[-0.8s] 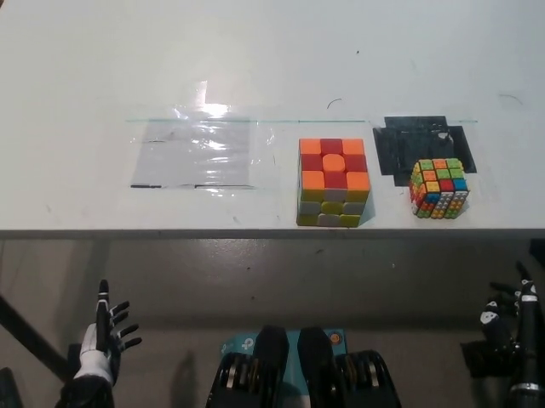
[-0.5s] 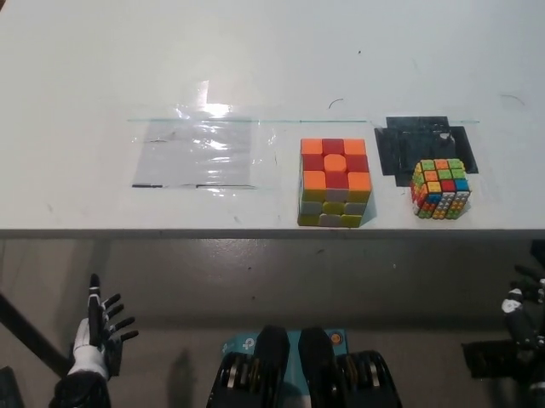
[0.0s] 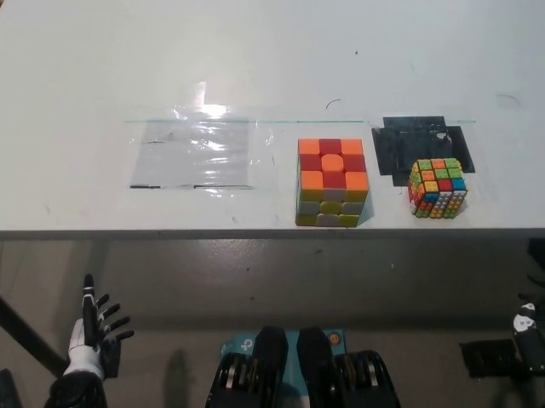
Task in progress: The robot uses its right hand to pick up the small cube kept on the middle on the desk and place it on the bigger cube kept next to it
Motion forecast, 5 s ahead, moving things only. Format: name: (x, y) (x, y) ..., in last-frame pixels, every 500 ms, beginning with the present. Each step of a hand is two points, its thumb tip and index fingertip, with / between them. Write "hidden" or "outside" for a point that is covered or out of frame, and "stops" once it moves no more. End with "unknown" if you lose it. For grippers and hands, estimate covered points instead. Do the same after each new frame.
small multicoloured puzzle cube: (439, 188) (439, 188) (439, 188) (439, 188) (438, 188) (433, 187) (426, 186) (423, 181) (432, 181) (430, 178) (425, 164)
left robot hand: (89, 275)/(108, 297) (86, 278)/(105, 299) (86, 279)/(108, 300) (86, 278)/(107, 300) (85, 278)/(105, 301) (84, 280)/(105, 303) stops
right robot hand: (521, 296)/(528, 276) (527, 205)/(527, 169) (461, 168)/(490, 81) (421, 184)/(447, 87) (406, 206)/(419, 118) (401, 211)/(409, 134) (393, 204)/(404, 144) (387, 191)/(400, 159) (393, 187)/(406, 160) (389, 181)/(402, 158) (387, 168)/(394, 142)

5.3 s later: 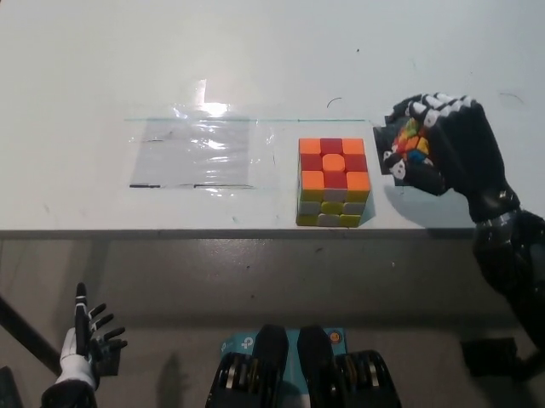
small multicoloured puzzle cube: (421, 145) (416, 115) (370, 104) (336, 119) (336, 140) (339, 147) (336, 147) stops
left robot hand: (81, 284)/(105, 306) (79, 286)/(103, 308) (79, 286)/(100, 309) (78, 290)/(105, 312) (79, 288)/(105, 310) (81, 285)/(106, 308) (80, 283)/(105, 306) (78, 284)/(103, 306) (73, 294)/(96, 317) (71, 303)/(91, 327) (72, 308)/(94, 331)
right robot hand: (386, 155)/(386, 120) (375, 110)/(382, 89) (328, 101)/(338, 89) (293, 118)/(296, 89) (295, 138)/(297, 106) (299, 145)/(306, 128) (292, 164)/(300, 111) (286, 187)/(293, 88) (304, 206)/(316, 98) (372, 248)/(410, 142) (420, 286)/(464, 219)

